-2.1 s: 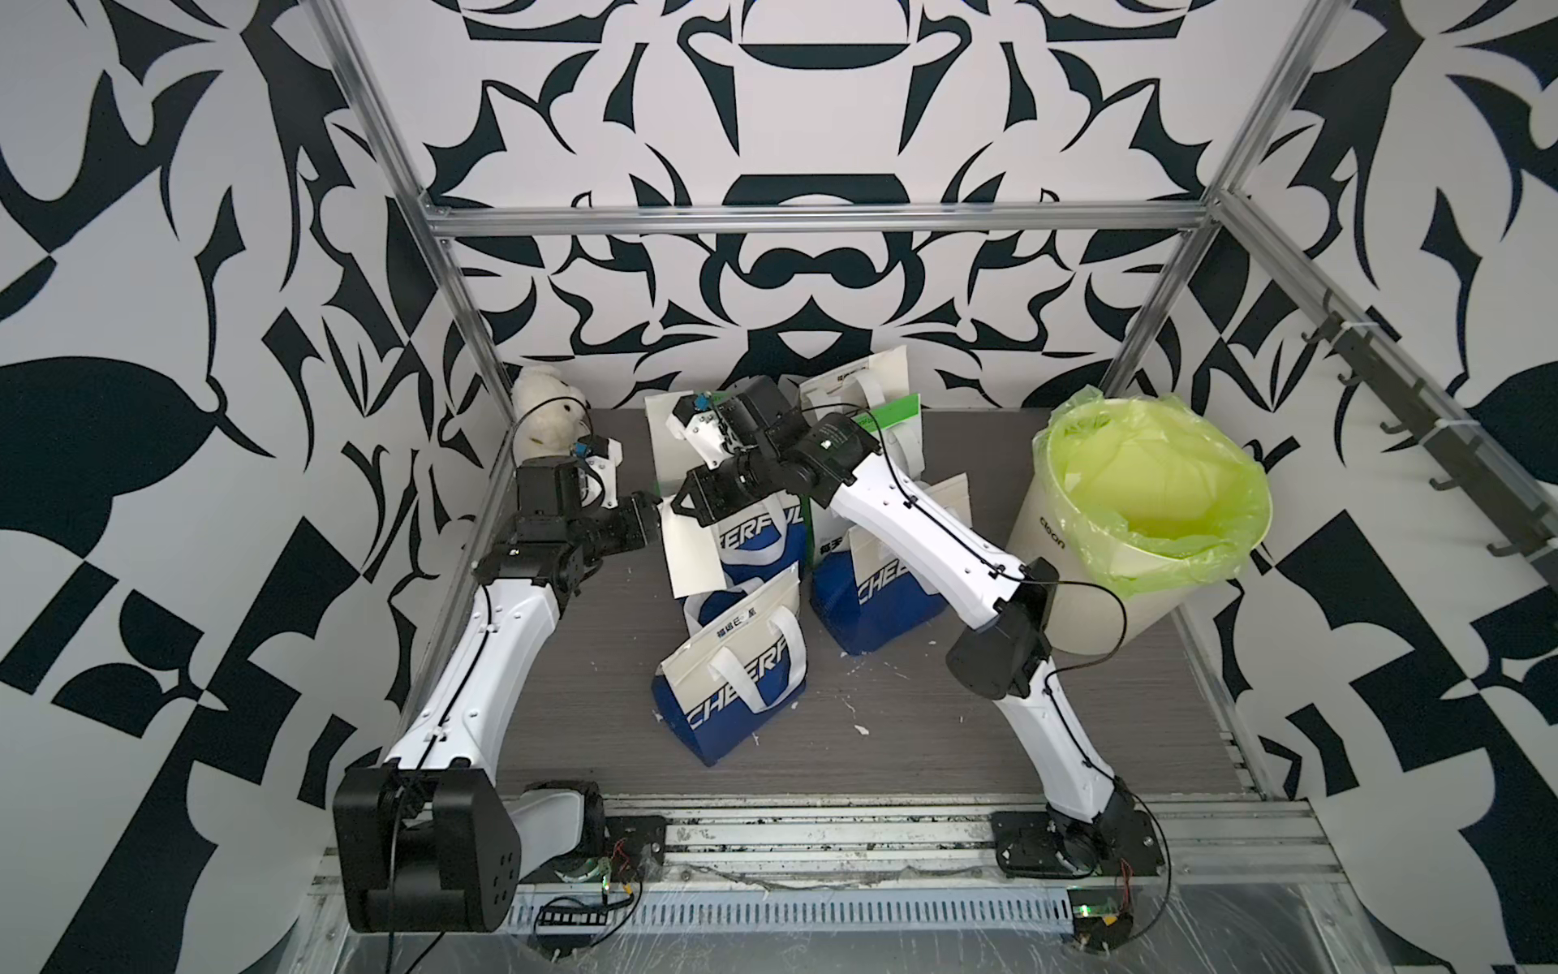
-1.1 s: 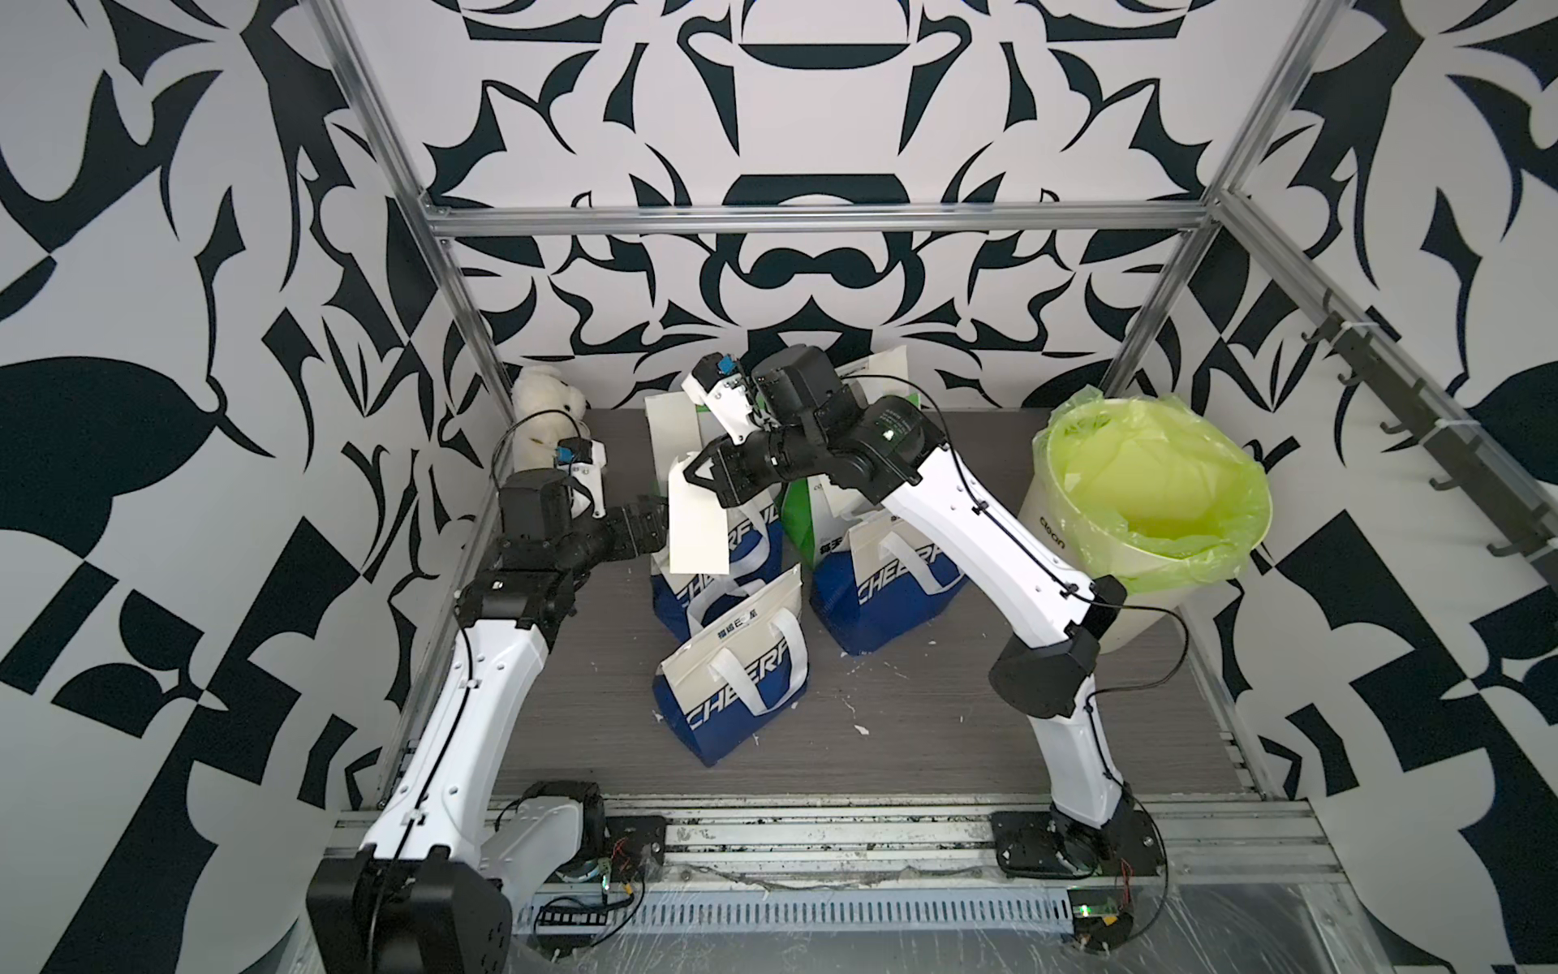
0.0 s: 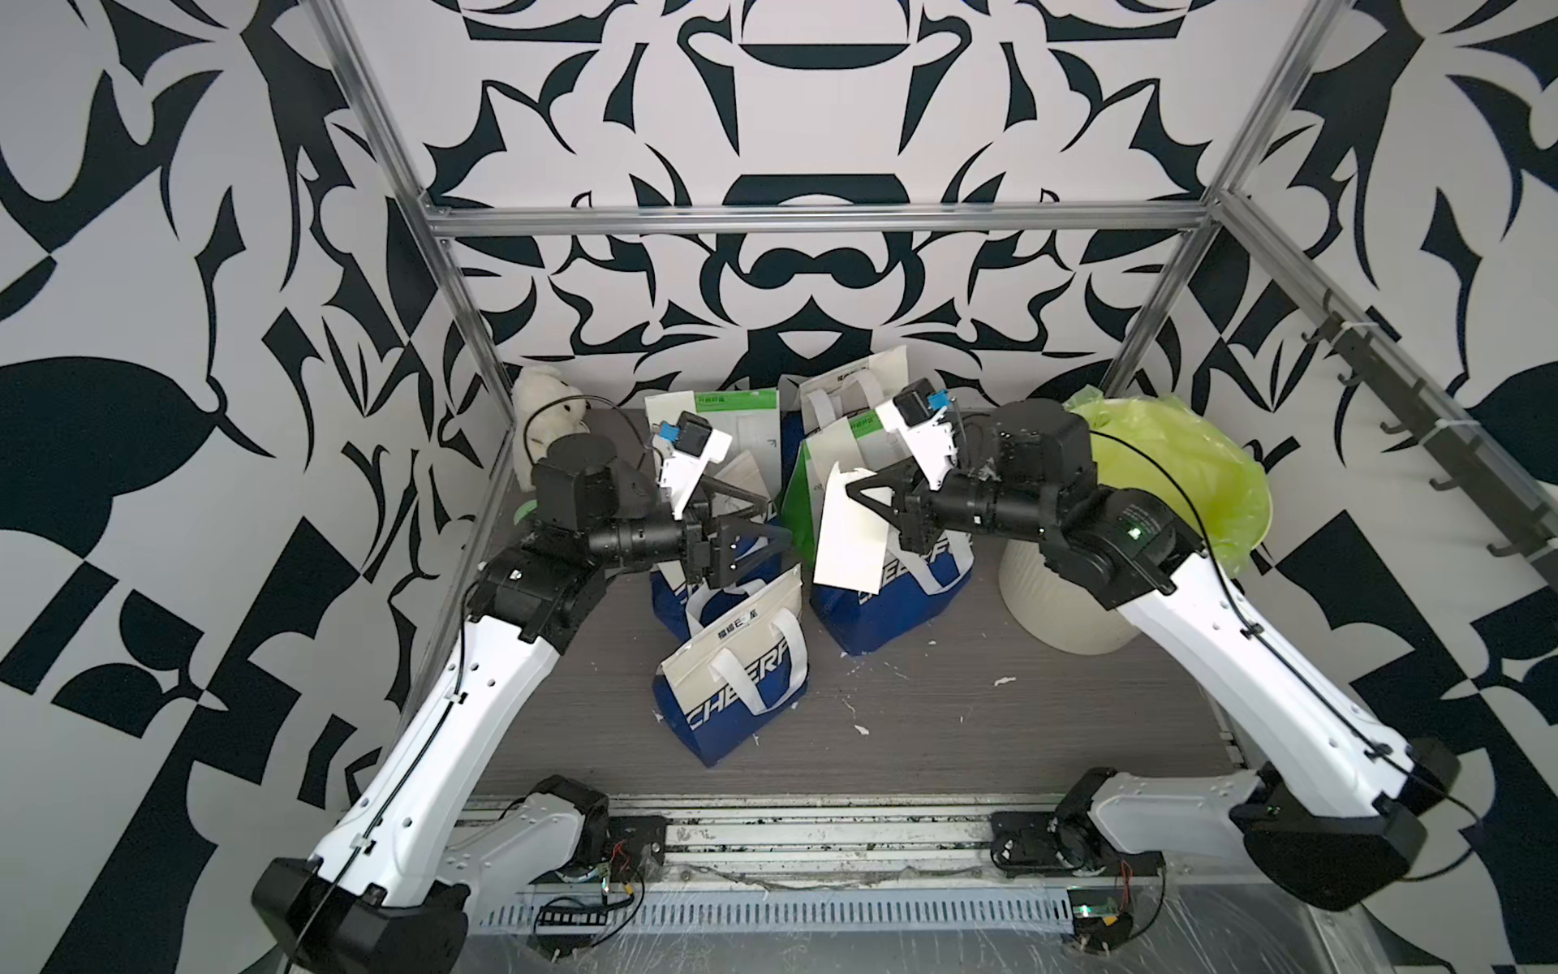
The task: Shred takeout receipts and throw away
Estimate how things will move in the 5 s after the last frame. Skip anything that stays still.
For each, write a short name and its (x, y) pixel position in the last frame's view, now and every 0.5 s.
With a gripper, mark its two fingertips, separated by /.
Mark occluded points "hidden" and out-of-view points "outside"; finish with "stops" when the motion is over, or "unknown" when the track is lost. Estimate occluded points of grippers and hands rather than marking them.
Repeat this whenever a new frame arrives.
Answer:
white paper receipt: (850, 528) (835, 538) (831, 542) (828, 545) (831, 550) (834, 552) (832, 553) (827, 552) (821, 527) (800, 512) (769, 514)
left gripper: (772, 502)/(789, 538) (811, 502)/(820, 526) (821, 510)/(822, 522) (823, 513)/(823, 523) (824, 512)/(825, 522) (827, 507)/(827, 517) (831, 504)/(831, 512) (834, 506)/(834, 513) (823, 500)/(823, 507) (800, 488)/(801, 495) (774, 477)/(777, 485)
right gripper: (845, 487)/(847, 494) (828, 492)/(830, 499) (822, 498)/(824, 505) (834, 491)/(836, 499) (839, 500)/(841, 507) (840, 506)/(842, 514) (834, 501)/(836, 508) (830, 495)/(833, 503) (842, 497)/(844, 505) (925, 472)/(929, 480) (1052, 426)/(1056, 436)

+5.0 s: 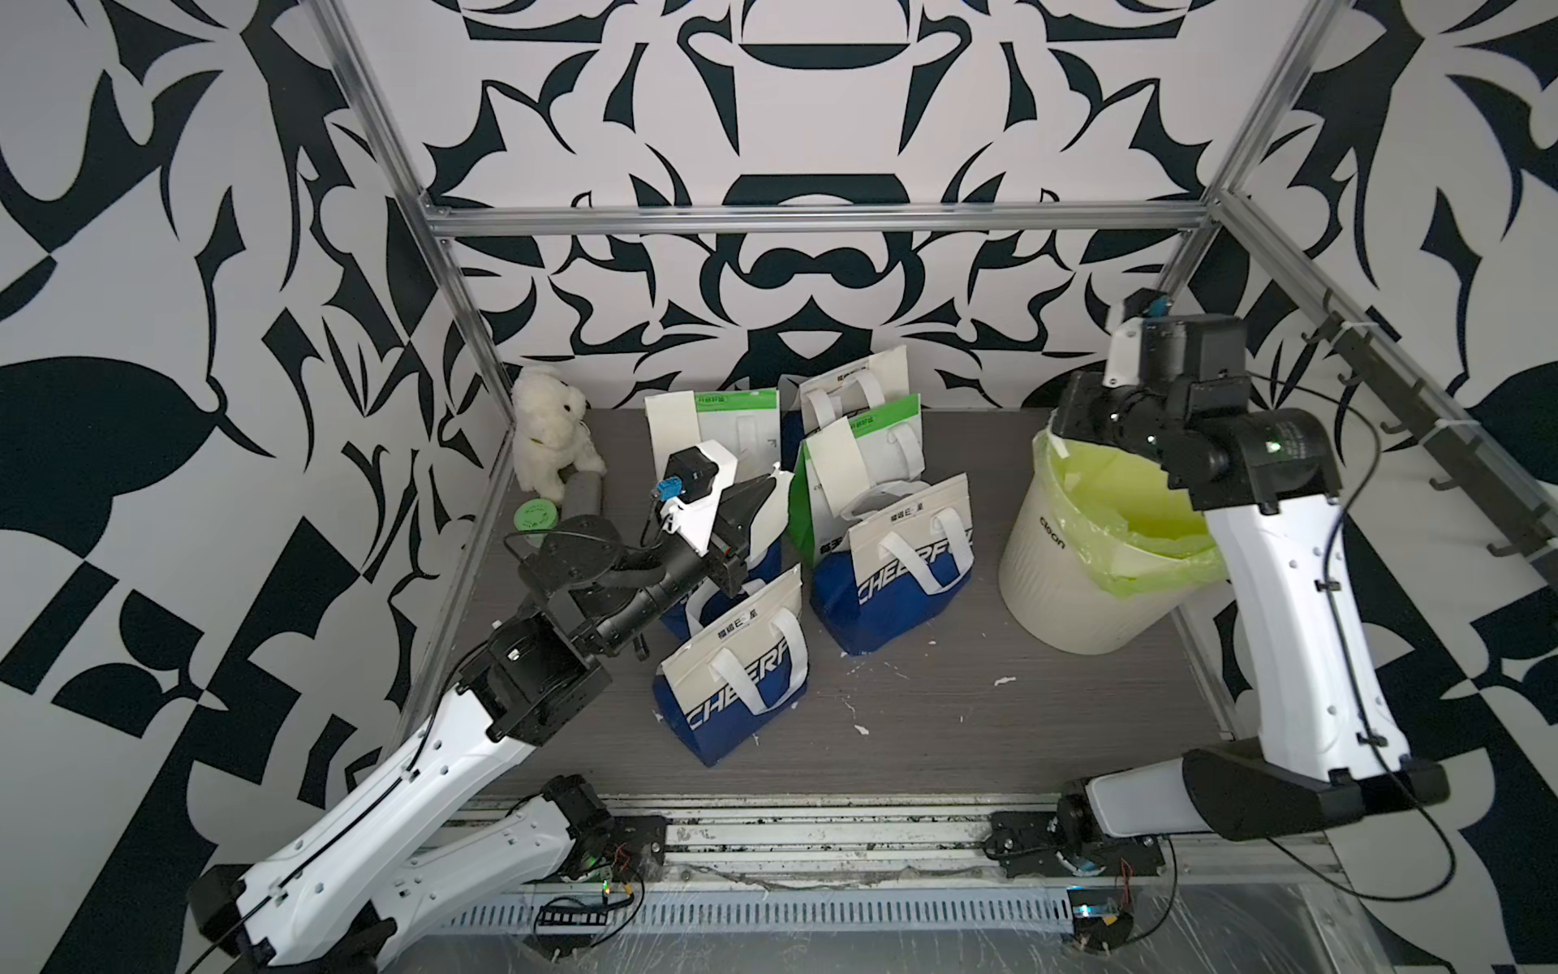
white paper receipt: (769, 514) (790, 522) (815, 518) (823, 505) (826, 490) (830, 485) (847, 521) (859, 557) (867, 577) (876, 570) (867, 580)
left gripper: (774, 477)/(777, 485) (798, 485)/(801, 493) (817, 479)/(819, 487) (811, 462)/(814, 470) (799, 443)/(803, 451) (787, 437)/(812, 455) (801, 502)/(831, 533) (840, 545)/(846, 569) (869, 543)/(876, 562) stops
right gripper: (1052, 426)/(1056, 436) (1082, 444)/(1085, 466) (1038, 423)/(1067, 468) (956, 448)/(981, 485) (869, 488)/(880, 507) (832, 498)/(837, 508) (856, 540)/(861, 548) (869, 571)/(873, 579) stops

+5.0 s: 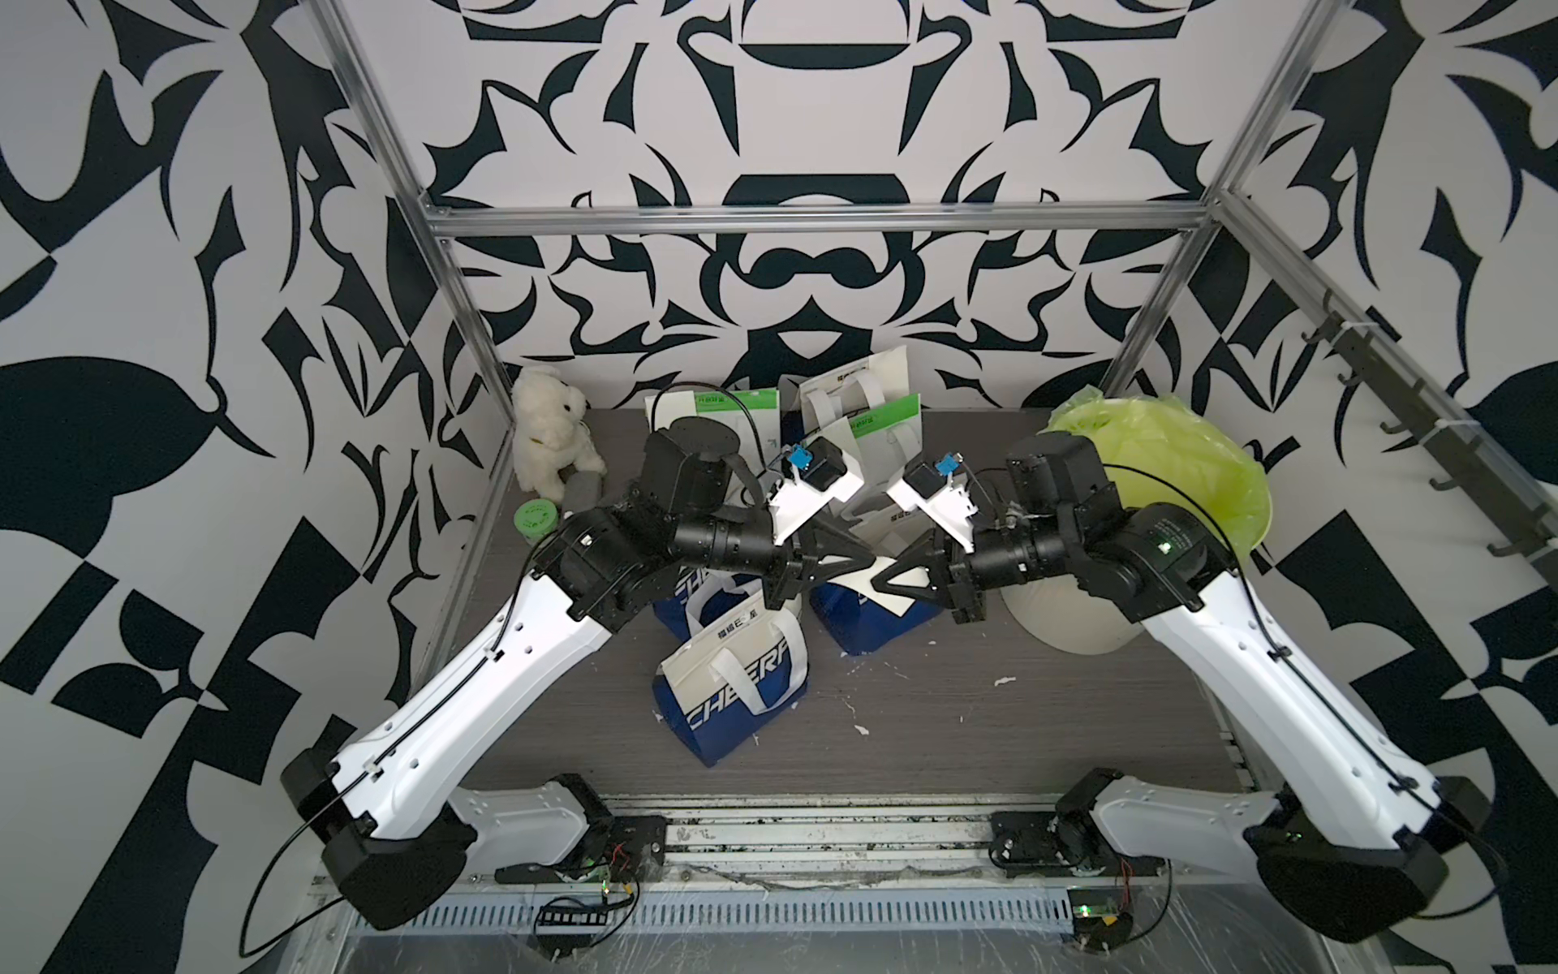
white paper receipt: (867, 580) (867, 580) (862, 591) (863, 586) (860, 580) (827, 569) (807, 557) (820, 555) (834, 549) (846, 532) (853, 517)
left gripper: (867, 548)/(874, 562) (869, 548)/(874, 560) (862, 560)/(866, 572) (862, 559)/(862, 568) (860, 550)/(860, 557) (850, 534)/(850, 543) (848, 521)/(848, 531) (855, 521)/(855, 531) (865, 516)/(865, 526) (874, 496)/(875, 505) (878, 478)/(880, 486)
right gripper: (869, 580)/(874, 587) (869, 584)/(874, 591) (872, 579)/(877, 588) (866, 563)/(869, 571) (870, 547)/(873, 554) (901, 493)/(905, 502) (956, 436)/(961, 447) (1023, 440)/(1028, 461) (1057, 442)/(1074, 479) (970, 466)/(994, 507) (886, 508)/(882, 533)

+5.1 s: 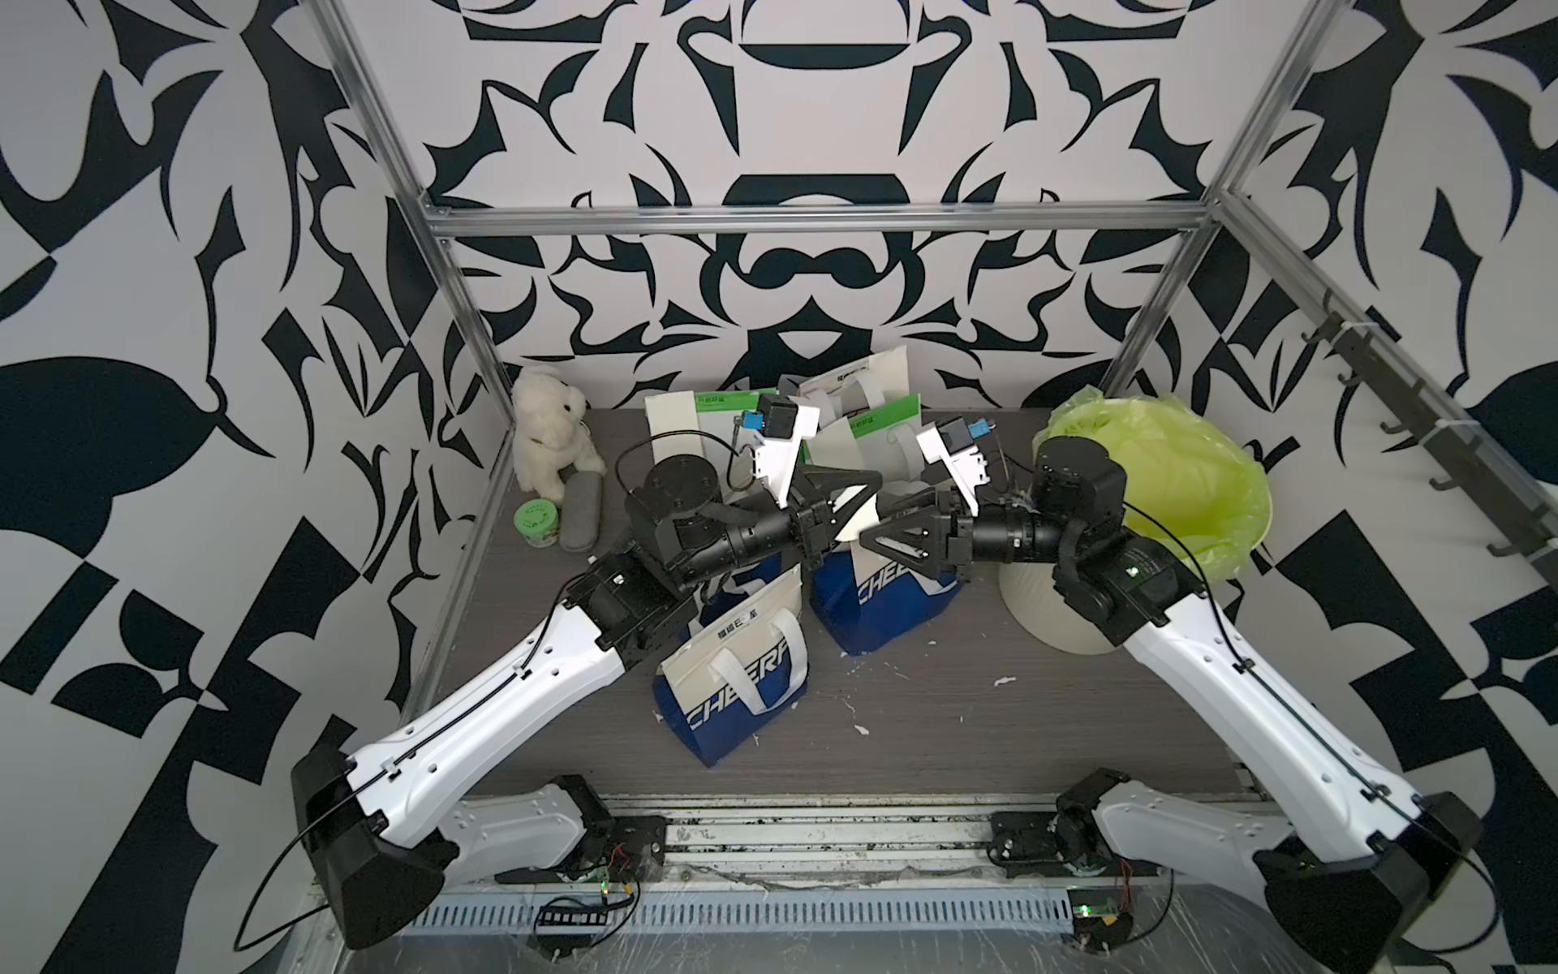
white paper receipt: (854, 514) (861, 496) (872, 465) hidden hidden hidden hidden hidden hidden hidden hidden
left gripper: (879, 475)/(881, 482) (854, 465)/(879, 485) (813, 448)/(876, 489) (812, 445)/(849, 479) (811, 442)/(822, 469) (810, 442)/(805, 462) stops
right gripper: (869, 516)/(859, 538) (870, 504)/(871, 514) (889, 472)/(891, 482) (931, 453)/(945, 474) (973, 433)/(1000, 465) (966, 421)/(1001, 455) (886, 420)/(921, 443) (832, 424)/(868, 439) (820, 432)/(852, 443) stops

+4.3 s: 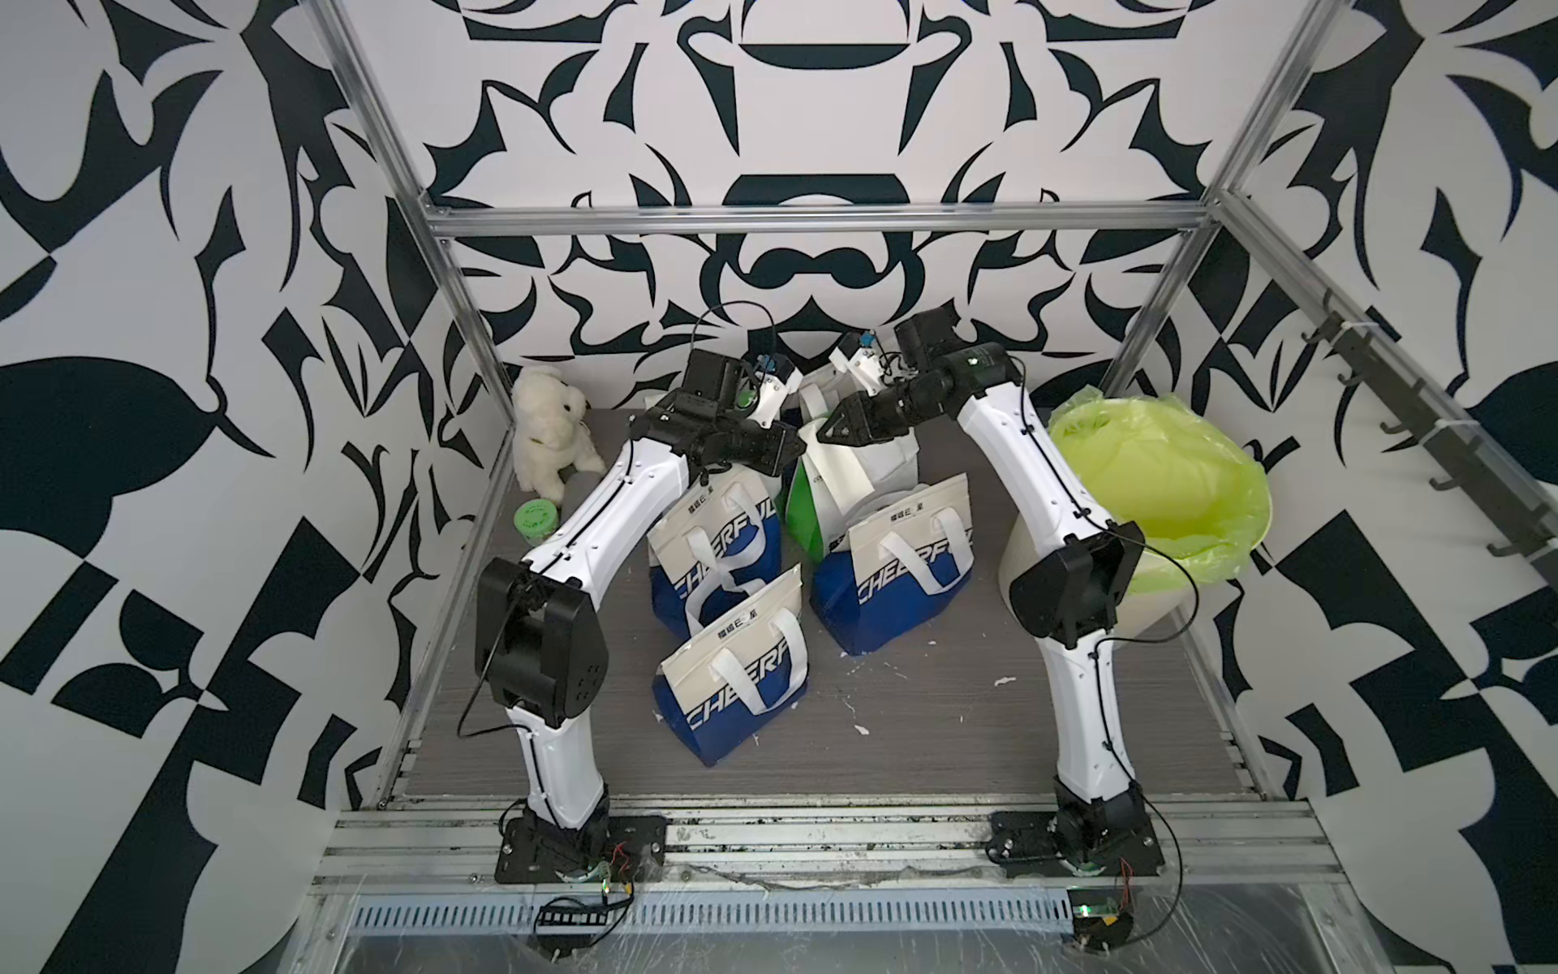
white paper receipt: (837, 468) (839, 469) (841, 470) (842, 471) (842, 472) (839, 477) (840, 480) (862, 471) (896, 476) (899, 506) (901, 524)
left gripper: (808, 443)/(803, 458) (810, 444)/(805, 459) (812, 445)/(807, 460) (815, 449)/(810, 463) (819, 455)/(814, 468) (817, 462)/(812, 474) (813, 467)/(808, 479) (813, 464)/(808, 478) (824, 455)/(817, 475) (853, 464)/(863, 487) (868, 474)/(881, 495)
right gripper: (815, 433)/(840, 443) (821, 432)/(841, 443) (826, 431)/(842, 443) (825, 432)/(839, 444) (820, 435)/(833, 445) (815, 438)/(825, 447) (816, 440)/(823, 447) (843, 433)/(849, 443) (883, 438)/(887, 448) (890, 475)/(893, 483) (893, 491)/(895, 498)

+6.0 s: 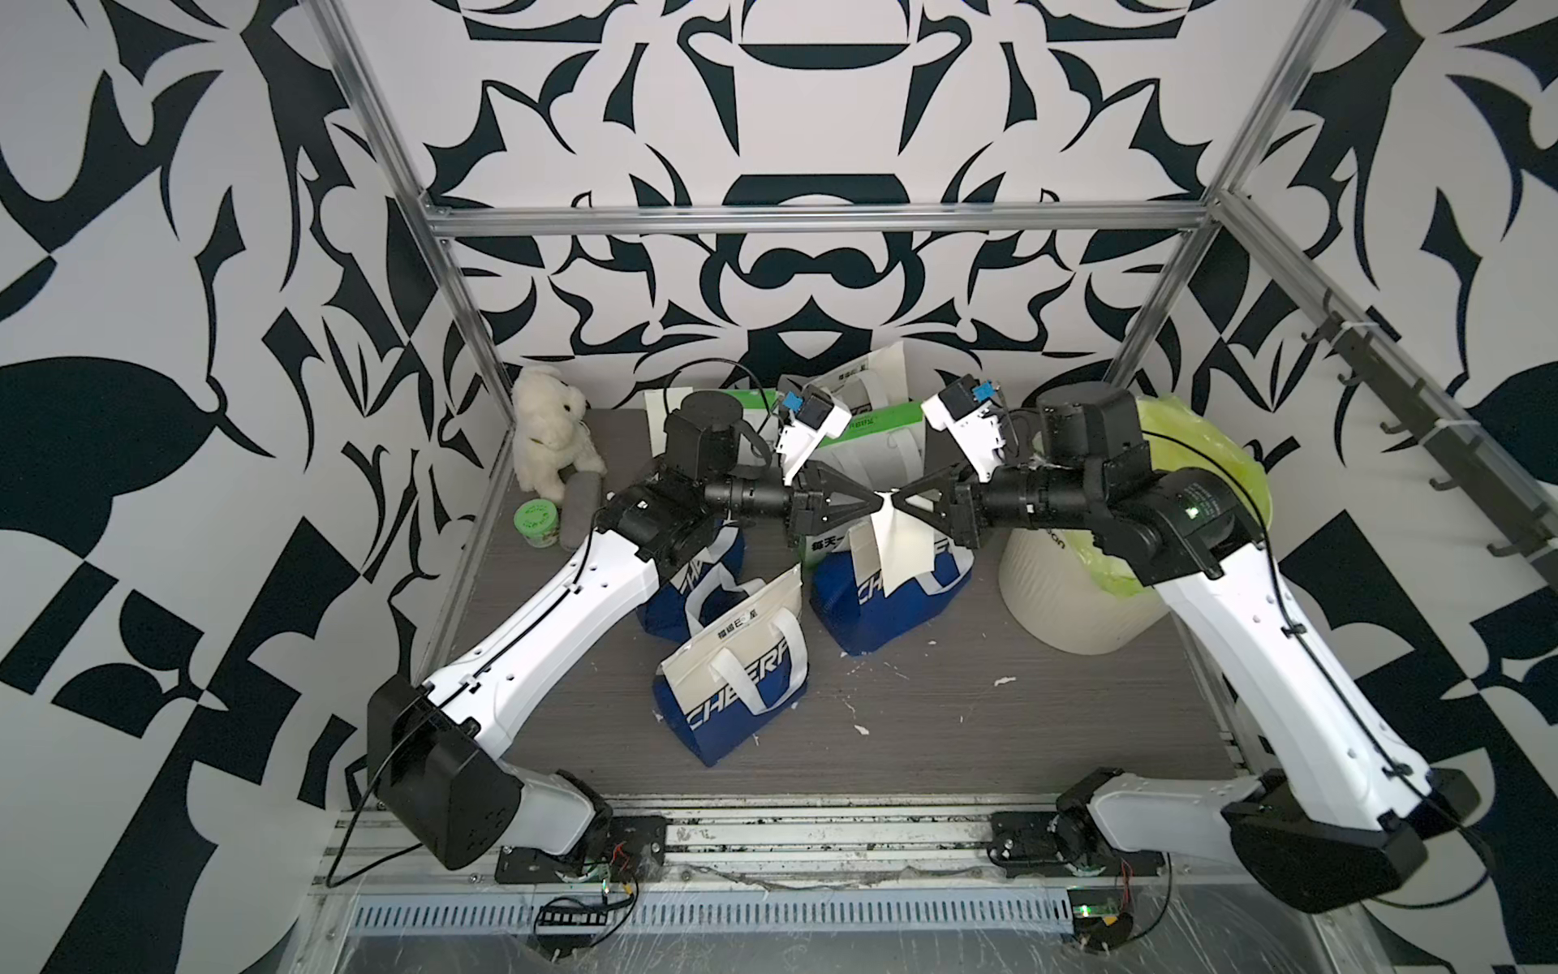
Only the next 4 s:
white paper receipt: (903, 543) (900, 553) (898, 558) (897, 558) (896, 558) (901, 561) (890, 535) (869, 512) (843, 501)
left gripper: (879, 497)/(881, 506) (874, 490)/(886, 510) (876, 491)/(889, 512) (884, 497)/(890, 513) (891, 504)/(891, 514) (896, 509)/(896, 517) (889, 513)/(889, 520) (867, 490)/(867, 498) (836, 477)/(836, 484)
right gripper: (891, 494)/(893, 504) (893, 500)/(895, 508) (893, 501)/(896, 508) (893, 500)/(896, 507) (893, 499)/(896, 506) (897, 501)/(899, 508) (891, 500)/(893, 507) (906, 495)/(910, 503) (1016, 444)/(1021, 453)

